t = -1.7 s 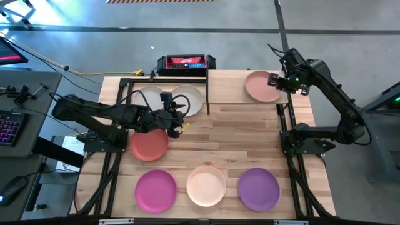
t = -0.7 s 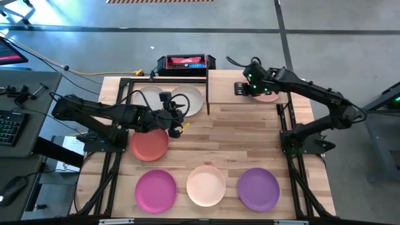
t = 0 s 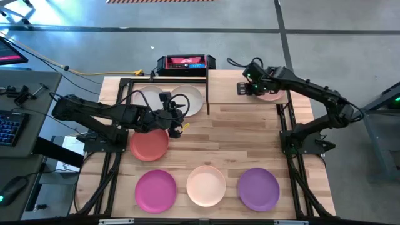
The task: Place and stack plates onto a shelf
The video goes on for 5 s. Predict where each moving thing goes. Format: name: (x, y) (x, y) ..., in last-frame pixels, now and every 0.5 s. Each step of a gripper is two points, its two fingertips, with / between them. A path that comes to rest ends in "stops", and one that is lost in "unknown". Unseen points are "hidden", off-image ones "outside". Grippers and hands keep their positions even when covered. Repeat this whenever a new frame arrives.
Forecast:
robot's left gripper: (185, 105)/(186, 112) (184, 106)/(185, 113) (172, 115)/(174, 122) (166, 128)/(167, 134) (166, 131)/(168, 137) stops
robot's right gripper: (248, 91)/(251, 91) (241, 95)/(245, 94) (231, 112)/(234, 110) (221, 131)/(224, 130) (219, 147)/(221, 145) (219, 157)/(221, 154) (219, 158)/(221, 155) (219, 164)/(222, 159) (219, 173)/(222, 168) stops

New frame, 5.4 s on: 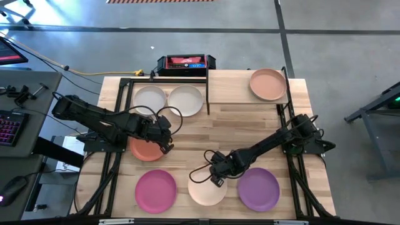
robot's right gripper: (220, 171)/(220, 170) (221, 171)/(221, 171) (221, 172)/(221, 172) (221, 172)/(221, 172) (222, 170)/(222, 170) (224, 167)/(224, 167) (224, 163)/(224, 163) stops

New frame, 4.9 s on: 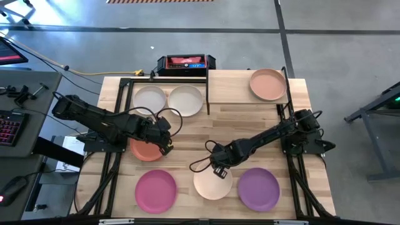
pale peach plate: (212, 180) (212, 180) (212, 180) (217, 176) (221, 171) (226, 155) (241, 129) (256, 102) (268, 80) (271, 77) (271, 77)
robot's left gripper: (165, 135)/(169, 139) (165, 134)/(169, 139) (165, 135)/(169, 139) (165, 134)/(169, 139) (169, 131)/(172, 136) (170, 130)/(174, 135) (171, 129)/(174, 135) (171, 123)/(174, 129) (171, 122)/(174, 128) (171, 119)/(174, 125) (171, 119)/(174, 124)
robot's right gripper: (223, 162)/(223, 162) (221, 164)/(223, 161) (223, 166)/(225, 163) (228, 165)/(228, 165) (232, 159)/(232, 159) (236, 143)/(236, 143) (250, 116)/(250, 116) (275, 93)/(275, 93) (287, 85)/(287, 85) stops

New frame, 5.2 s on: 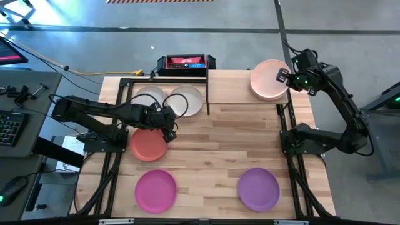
pale peach plate: (271, 78) (269, 79) (267, 80) (266, 81) (265, 82) (264, 83) stops
robot's right gripper: (288, 84)/(288, 84) (286, 84)/(286, 84) (285, 85)/(285, 85) (285, 85)/(285, 85) (283, 85)/(283, 85) (283, 85)/(283, 85) (283, 85)/(283, 85) (283, 85)/(283, 85) (282, 85)/(283, 85) (279, 84)/(285, 86) (272, 89)/(278, 90)

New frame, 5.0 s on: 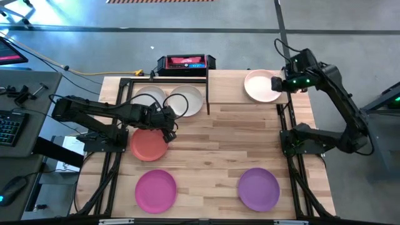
robot's left gripper: (171, 119)/(174, 124) (171, 119)/(174, 125) (171, 119)/(174, 124) (181, 115)/(184, 120) (182, 115)/(185, 121) (163, 110)/(166, 115) (153, 111)/(157, 115) (153, 111)/(156, 115) (153, 114)/(156, 118) (154, 116)/(155, 117) (153, 117)/(153, 117)
robot's right gripper: (272, 89)/(278, 90) (264, 100)/(269, 99) (254, 109)/(258, 106) (250, 123)/(253, 118) (241, 138)/(243, 133) (235, 150)/(238, 144) (233, 152)/(236, 146) (232, 151)/(235, 145) (232, 151)/(235, 145) (230, 151)/(233, 146) (228, 150)/(231, 144)

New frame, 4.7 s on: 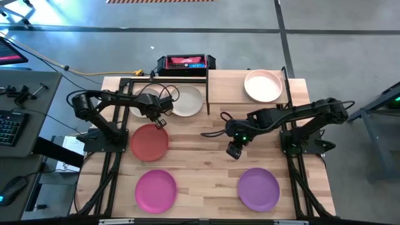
light grey plate: (146, 103) (148, 103) (152, 99) (164, 100) (174, 104) (183, 108) (190, 109) (190, 109) (190, 109) (199, 103) (208, 97)
robot's left gripper: (153, 116)/(153, 116) (155, 115)/(155, 115) (154, 113)/(154, 113) (158, 117)/(158, 117) (162, 119)/(162, 119) (169, 120)/(169, 120) (175, 121)/(175, 121) (177, 120)/(177, 120) (177, 121)/(177, 121) (178, 121)/(176, 125) (173, 112)/(173, 118)
robot's right gripper: (229, 150)/(232, 144) (225, 146)/(229, 140) (221, 134)/(226, 130) (206, 118)/(210, 115) (202, 95)/(206, 93) (204, 94)/(209, 91) (203, 103)/(208, 100) (206, 105)/(208, 104) (206, 105)/(207, 105) (207, 104)/(207, 104) (215, 98)/(215, 98)

